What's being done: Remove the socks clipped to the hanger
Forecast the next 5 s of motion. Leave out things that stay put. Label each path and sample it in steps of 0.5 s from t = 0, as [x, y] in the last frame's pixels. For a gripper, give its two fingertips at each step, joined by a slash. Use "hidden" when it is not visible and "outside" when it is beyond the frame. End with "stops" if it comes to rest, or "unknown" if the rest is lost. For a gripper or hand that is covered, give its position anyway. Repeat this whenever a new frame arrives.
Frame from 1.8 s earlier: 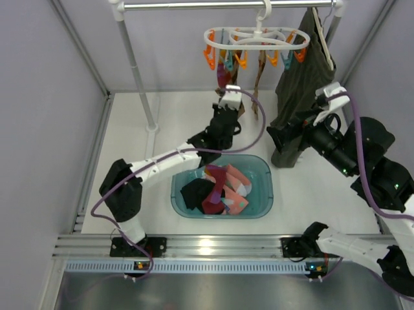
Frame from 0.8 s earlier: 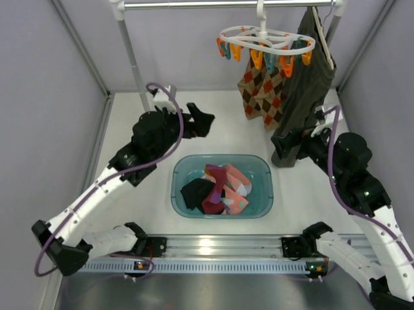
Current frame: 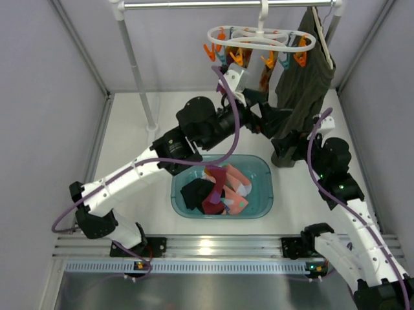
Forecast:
brown argyle sock: [265, 83] [270, 83] [267, 84] [265, 84] [267, 83] [270, 83] [267, 91] [250, 94] [226, 89] [206, 88] [198, 88]
brown argyle sock: [241, 74] [246, 75] [248, 76] [244, 77] [242, 77] [244, 80] [248, 84] [255, 87] [261, 91] [260, 100] [258, 103]
maroon sock with orange cuff: [226, 71] [232, 73] [237, 72] [233, 74] [228, 77] [232, 77] [236, 78] [247, 86] [265, 93] [272, 104] [271, 104]
white clip hanger: [261, 41] [262, 41] [263, 42] [262, 42] [262, 41] [262, 42] [260, 43] [257, 43] [252, 40] stops
olive green trousers: [303, 85] [303, 84] [305, 83] [307, 85] [310, 85] [311, 85] [312, 85] [310, 84] [308, 85] stops
robot's left gripper: [266, 95]/[291, 110] [262, 74]/[292, 83] [210, 102]/[239, 107] [182, 127]/[209, 132] [193, 136]/[217, 145] [197, 141]/[220, 152] [204, 149]/[221, 166] [197, 134]/[213, 151] [197, 103]/[226, 111] [208, 88]/[239, 94] [220, 71]/[243, 77]
robot's right gripper: [273, 139]/[294, 137] [258, 125]/[274, 120] [244, 103]/[264, 97] [246, 99]/[268, 94] [249, 90]/[269, 84] [256, 84]/[256, 83] [258, 100]/[258, 100] [236, 114]/[237, 113] [204, 111]/[205, 111] [193, 103]/[194, 103] [191, 104]/[191, 103]

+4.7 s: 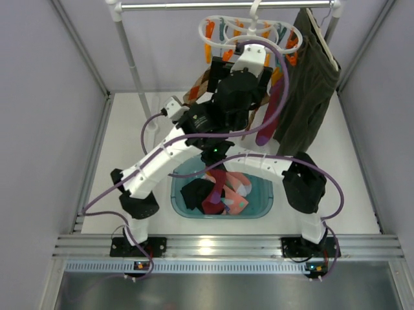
brown argyle sock: [197, 89] [199, 87] [200, 96] [195, 119] hidden [225, 171] [224, 185] [232, 191] stops
brown argyle sock: [256, 107] [259, 100] [256, 107] [262, 100] [259, 97] [257, 94] [257, 94] [258, 98] [258, 95] [253, 97] [247, 101]
maroon sock with orange cuff: [271, 110] [272, 98] [269, 106] [273, 100] [270, 98] [266, 94] [265, 92] [270, 101] [268, 95] [263, 97] [267, 97]
white clip hanger: [250, 39] [249, 37] [250, 37] [250, 36] [249, 36] [242, 37] [242, 39] [244, 38] [241, 39] stops
robot's left gripper: [219, 72]/[250, 78] [217, 64]/[237, 69] [215, 56]/[231, 60] [221, 52]/[227, 54] [220, 59]/[234, 62] [206, 64]/[237, 67] [187, 118]/[215, 124] [165, 143]/[189, 148] [179, 151]/[202, 158] [191, 157]/[212, 167] [195, 118]/[220, 128]
robot's right gripper: [192, 104]/[192, 103] [191, 104]/[191, 104] [194, 109]/[195, 109] [197, 114]/[198, 114] [208, 126]/[208, 126] [222, 165]/[223, 164] [225, 195]/[226, 193] [224, 190]/[242, 176] [245, 126]/[269, 120] [250, 95]/[256, 94] [243, 101]/[244, 101]

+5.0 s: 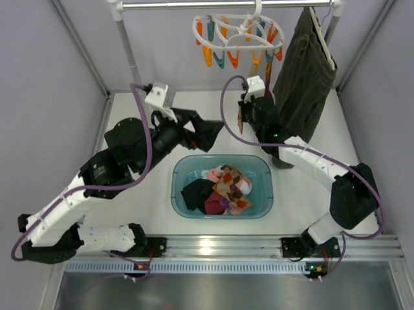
brown argyle sock: [246, 101] [235, 112] [237, 114] [237, 114] [236, 119] [228, 158] [228, 193] [227, 194] [228, 189] stops
maroon sock with orange cuff: [267, 97] [264, 103] [266, 105] [265, 103] [263, 103] [264, 106] [264, 105] [260, 104] [264, 105] [257, 106] [250, 109]
white clip hanger: [238, 37] [241, 37] [243, 38] [245, 39] [245, 39] [252, 39] [245, 37] [244, 37] [249, 38] stops
robot's left gripper: [196, 112]/[222, 122] [243, 70]/[275, 80] [239, 60]/[264, 65] [242, 62]/[263, 67] [252, 59]/[258, 61] [249, 63]/[262, 67] [220, 82]/[244, 88] [174, 119]/[198, 122] [167, 136]/[188, 141] [181, 148]/[200, 156] [182, 117]/[203, 125]
robot's right gripper: [242, 102]/[242, 102] [230, 110]/[230, 110] [232, 114]/[233, 114] [232, 116]/[233, 115] [231, 120]/[232, 120] [231, 143]/[231, 143] [224, 189]/[224, 189] [215, 190]/[227, 179] [247, 135]/[271, 128] [246, 108]/[267, 101] [242, 105]/[243, 105]

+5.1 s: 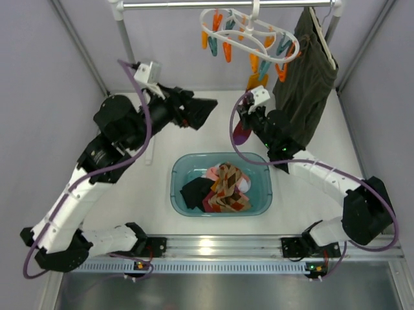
maroon sock with orange cuff: [248, 110] [245, 115] [246, 119] [248, 120] [252, 121] [252, 122] [254, 137] [249, 165] [238, 185] stops
white clip hanger: [250, 39] [257, 42] [258, 41] [254, 42] stops
robot's left gripper: [194, 92]/[216, 100] [246, 55]/[269, 66] [249, 66]/[271, 77] [233, 60]/[258, 70] [244, 70]/[261, 79] [251, 67]/[265, 74] [258, 64]/[262, 66] [232, 89]/[252, 95] [174, 131]/[197, 132] [152, 156]/[175, 156] [125, 162]/[150, 158]
robot's right gripper: [237, 106]/[237, 106] [235, 117]/[235, 117] [240, 113]/[241, 113] [240, 119]/[240, 119] [242, 121]/[242, 120] [240, 126]/[240, 126] [241, 132]/[241, 132] [241, 163]/[241, 162] [226, 184]/[226, 184] [220, 186]/[234, 176] [253, 159]/[277, 152]

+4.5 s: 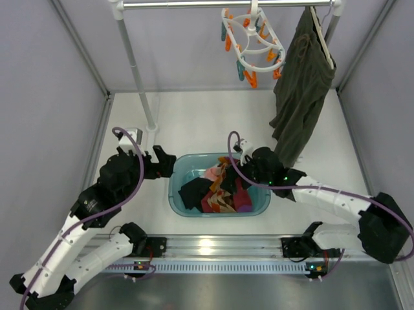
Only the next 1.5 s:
robot's left gripper: [151, 156]/[175, 156] [123, 162]/[149, 158] [110, 166]/[135, 158] [113, 166]/[138, 158]
robot's right gripper: [221, 186]/[235, 175] [258, 158]/[283, 151] [303, 153]/[333, 154] [305, 155]/[336, 155]

